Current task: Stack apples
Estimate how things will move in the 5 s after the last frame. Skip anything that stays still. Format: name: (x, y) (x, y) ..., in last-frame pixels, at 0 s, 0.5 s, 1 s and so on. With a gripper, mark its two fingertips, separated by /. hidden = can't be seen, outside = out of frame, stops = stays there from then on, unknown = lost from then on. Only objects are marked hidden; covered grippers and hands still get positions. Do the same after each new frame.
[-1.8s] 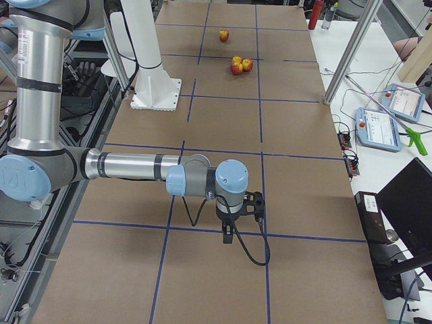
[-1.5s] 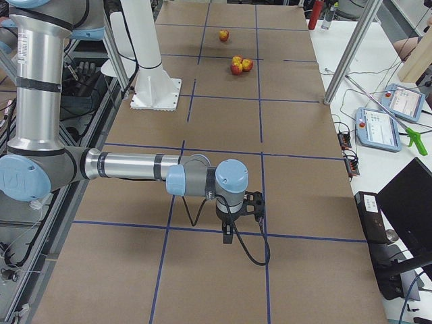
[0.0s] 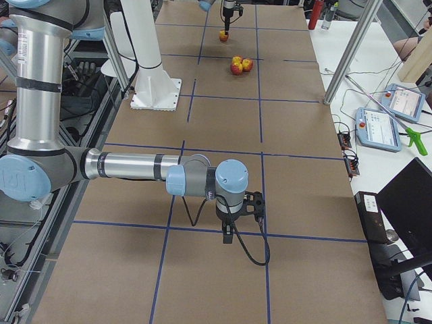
red-yellow apple: (223, 35) (223, 35) (223, 35) (226, 37) (235, 42) (242, 46) (242, 50) (241, 53) stops
right gripper: (226, 35)/(227, 30) (224, 37)/(225, 32) (223, 38)/(224, 34) (225, 41)/(225, 36) (233, 45)/(234, 41) (241, 50)/(241, 46) (240, 53)/(240, 49) (239, 57)/(240, 52) stops

